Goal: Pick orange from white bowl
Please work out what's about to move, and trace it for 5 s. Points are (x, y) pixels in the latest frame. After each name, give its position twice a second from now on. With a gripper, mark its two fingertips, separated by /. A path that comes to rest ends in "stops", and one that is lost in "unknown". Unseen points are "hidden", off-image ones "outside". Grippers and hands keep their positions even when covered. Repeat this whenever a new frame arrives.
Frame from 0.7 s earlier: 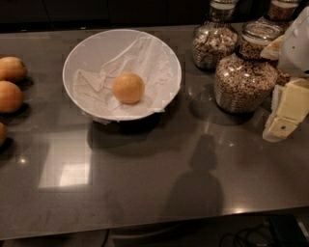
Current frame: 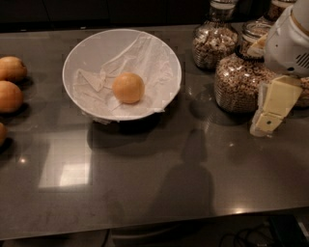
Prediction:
robot gripper: (258, 133)/(249, 52) (236, 121)/(225, 44) (214, 108)/(202, 36) (200, 104)/(193, 33) (176, 98)/(173, 29) (174, 98)/(172, 29) (167, 98)/(167, 31) (159, 98)/(159, 35) (149, 101)/(147, 41) (143, 102)/(141, 45) (141, 103)/(139, 47)

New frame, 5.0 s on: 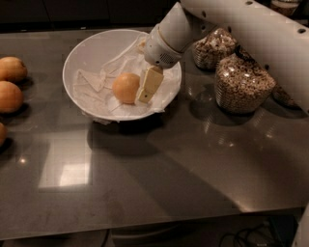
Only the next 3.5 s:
orange: (128, 88) (128, 88) (128, 88) (128, 88) (128, 87) (127, 86) (127, 84) (127, 82)
robot gripper: (141, 103)/(139, 47) (138, 105)/(132, 49) (136, 108)/(129, 52) (134, 108)/(127, 56) (131, 104)/(125, 63) (128, 100)/(124, 67) (129, 99)/(124, 66) (129, 97)/(124, 64)

